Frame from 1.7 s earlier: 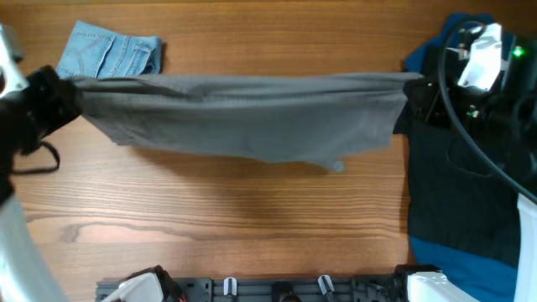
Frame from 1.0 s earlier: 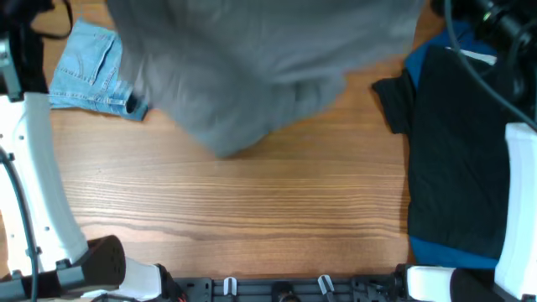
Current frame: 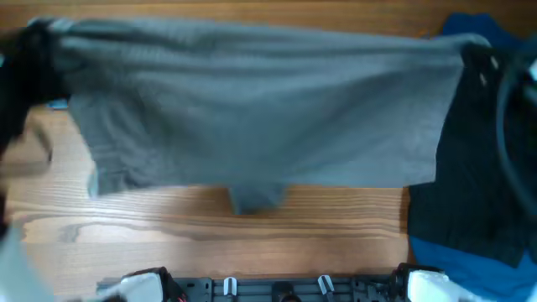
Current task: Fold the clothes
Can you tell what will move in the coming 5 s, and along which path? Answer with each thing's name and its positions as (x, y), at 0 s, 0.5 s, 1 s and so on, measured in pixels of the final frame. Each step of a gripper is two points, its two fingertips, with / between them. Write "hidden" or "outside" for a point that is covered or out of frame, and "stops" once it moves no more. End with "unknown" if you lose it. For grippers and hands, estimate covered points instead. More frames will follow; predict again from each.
grey shorts: (260, 109) (269, 85) (278, 68) (282, 83) (285, 97) (285, 102) (270, 98) (264, 99) (264, 99) (260, 106) (258, 130)
robot's left gripper: (39, 30)/(39, 30) outside (145, 45)/(145, 45) (154, 74)/(155, 74) (178, 161)/(178, 161) (179, 149)/(180, 149) (153, 114)/(153, 114) (127, 124)/(163, 104) (162, 159)/(199, 143) (173, 183)/(173, 183) (121, 155)/(146, 140)
robot's right gripper: (463, 45)/(464, 45) outside (416, 65)/(417, 65) (428, 71)/(429, 72) (420, 113)/(420, 113) (388, 32)/(389, 32) (339, 10)/(342, 10) (335, 69)/(356, 73) (346, 90)/(375, 95) (350, 99)/(379, 104) (344, 146)/(352, 147)

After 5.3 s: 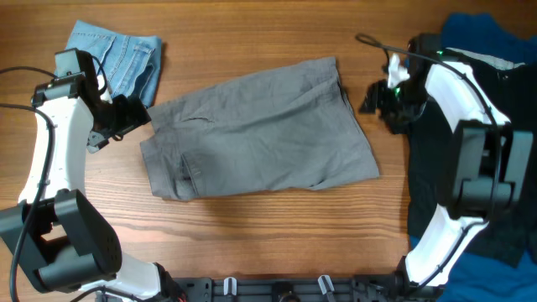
grey shorts: (266, 135) (266, 135) (267, 134) (268, 134) (268, 134) (270, 128) stops
robot's left gripper: (110, 140)/(145, 120) (110, 139)/(146, 121) (123, 146)/(155, 132) (143, 130)/(158, 123) (156, 141)/(156, 141) (144, 117)/(144, 117) (135, 118)/(164, 105) (155, 124)/(158, 122) (139, 123)/(165, 114) (141, 124)/(166, 115) (136, 126)/(161, 117)
robot's right gripper: (359, 111)/(378, 117) (325, 86)/(339, 85) (344, 84)/(344, 84) (346, 84)/(346, 84) (346, 84)/(346, 84) (361, 53)/(361, 53) (363, 61)/(383, 65) (360, 112)/(371, 115) (340, 70)/(361, 72) (335, 77)/(355, 79) (342, 73)/(343, 74)

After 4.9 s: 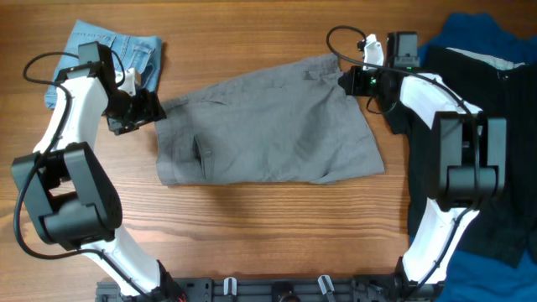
grey shorts: (272, 128) (276, 124) (276, 124) (274, 124) (272, 124) (272, 124) (271, 121) stops
robot's left gripper: (140, 125)/(164, 116) (150, 124)/(164, 118) (157, 122)/(167, 117) (161, 125)/(161, 125) (157, 120)/(157, 120) (158, 120)/(158, 120) (153, 109)/(153, 109) (141, 115)/(158, 104) (175, 116)/(176, 116) (154, 131)/(154, 131) (155, 131)/(155, 130)
robot's right gripper: (341, 81)/(341, 81) (344, 68)/(344, 68) (344, 68)/(344, 68) (346, 73)/(347, 73) (340, 68)/(361, 69) (338, 73)/(338, 73) (344, 43)/(344, 43) (337, 45)/(362, 47) (354, 109)/(362, 113) (353, 79)/(371, 82) (335, 63)/(354, 66)

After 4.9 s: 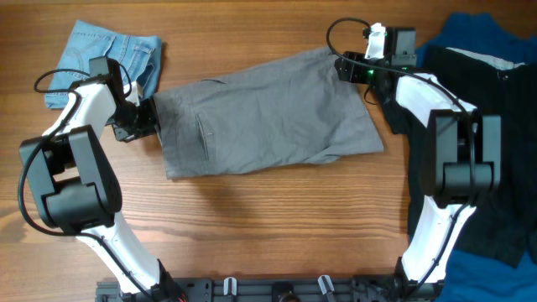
grey shorts: (270, 117) (271, 117) (271, 117) (271, 117) (260, 117) stops
robot's left gripper: (154, 131)/(154, 131) (144, 118)/(166, 107) (149, 91)/(165, 84) (168, 89)/(169, 89) (146, 101)/(146, 101) (146, 99)/(146, 99) (147, 102)/(147, 102) (129, 111)/(134, 108) (127, 113)/(137, 107) (157, 125)/(158, 125) (172, 153)/(172, 153)
robot's right gripper: (336, 64)/(357, 66) (336, 61)/(338, 61) (340, 68)/(346, 69) (340, 68)/(346, 69) (331, 59)/(346, 61) (320, 52)/(337, 53) (330, 59)/(331, 59) (329, 44)/(333, 44) (318, 56)/(335, 60) (370, 120)/(382, 126) (363, 133)/(375, 140)

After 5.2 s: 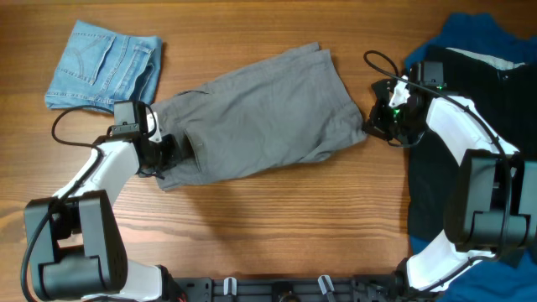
grey shorts: (258, 117) (259, 117) (258, 120) (255, 120) (254, 120) (253, 126) (234, 114) (237, 106) (246, 109) (243, 110) (241, 112)
robot's left gripper: (174, 159)/(174, 159) (173, 157)/(174, 157) (173, 157)/(176, 156) (151, 165)/(176, 153) (142, 166)/(169, 145) (179, 159)/(179, 159) (134, 92)/(134, 92) (250, 78)/(256, 78) (204, 64)/(220, 63) (215, 138)/(227, 136) (208, 135)/(213, 134)
robot's right gripper: (364, 128)/(364, 128) (386, 101)/(399, 110) (342, 153)/(347, 155) (333, 160)/(343, 164) (329, 130)/(332, 131) (330, 132)/(335, 134) (331, 138)/(335, 139) (331, 138)/(335, 139) (319, 131)/(321, 132) (275, 127)/(279, 129) (282, 130)/(283, 130)

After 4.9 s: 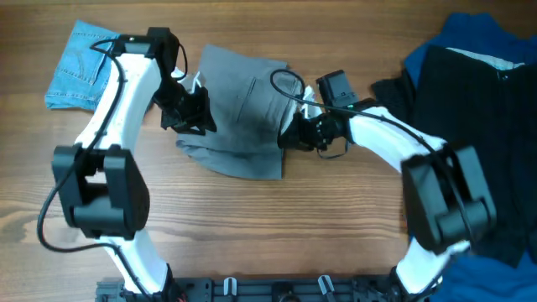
grey shorts: (240, 112) (243, 111) (237, 94) (243, 89) (250, 88) (220, 87) (145, 61) (116, 57) (112, 64) stops
robot's left gripper: (206, 132)/(215, 129) (216, 158)/(216, 158) (198, 143)/(213, 127) (202, 125)/(223, 101) (235, 94)/(238, 91) (211, 86)/(212, 86) (113, 19)/(114, 19) (83, 96)/(93, 69) (115, 65)/(115, 65) (112, 81)/(131, 71) (78, 100)/(135, 101)
robot's right gripper: (279, 144)/(279, 144) (288, 112)/(291, 112) (283, 98)/(286, 98) (269, 104)/(269, 104) (268, 113)/(268, 113) (289, 131)/(289, 131) (305, 129)/(305, 129) (306, 133)/(306, 133) (306, 132)/(306, 132) (312, 121)/(312, 121) (337, 109)/(374, 103)

